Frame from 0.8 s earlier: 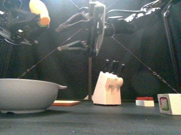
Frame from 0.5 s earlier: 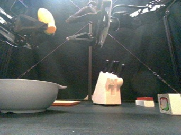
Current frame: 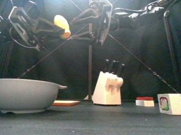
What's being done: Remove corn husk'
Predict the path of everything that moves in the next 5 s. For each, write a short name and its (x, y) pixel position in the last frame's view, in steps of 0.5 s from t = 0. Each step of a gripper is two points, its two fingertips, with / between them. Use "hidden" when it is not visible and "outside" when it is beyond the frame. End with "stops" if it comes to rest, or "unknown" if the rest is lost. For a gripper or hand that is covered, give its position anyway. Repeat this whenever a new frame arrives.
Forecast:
yellow toy corn cob: (62, 26) (70, 29) (74, 34) (75, 37) (76, 40) (79, 41) (83, 43) (85, 41) (87, 38) (87, 38) (89, 38)
green toy corn husk: (60, 33) (68, 35) (72, 40) (73, 43) (73, 45) (75, 46) (78, 47) (80, 46) (82, 44) (83, 44) (81, 42)
left gripper: (64, 31)/(61, 36) (72, 33)/(70, 39) (77, 39)/(74, 44) (78, 42)/(75, 47) (78, 44)/(74, 49) (77, 39)/(76, 49) (75, 33)/(77, 49) (81, 34)/(81, 50) (87, 36)/(85, 50) (86, 39)/(84, 47) (83, 41)/(81, 46)
right gripper: (70, 23)/(69, 38) (70, 23)/(70, 37) (69, 27)/(71, 40) (69, 32)/(72, 41) (69, 35)/(72, 43) (73, 37)/(76, 44) (77, 39)/(81, 45) (79, 35)/(83, 43) (81, 31)/(85, 41) (81, 31)/(85, 41) (83, 32)/(87, 41)

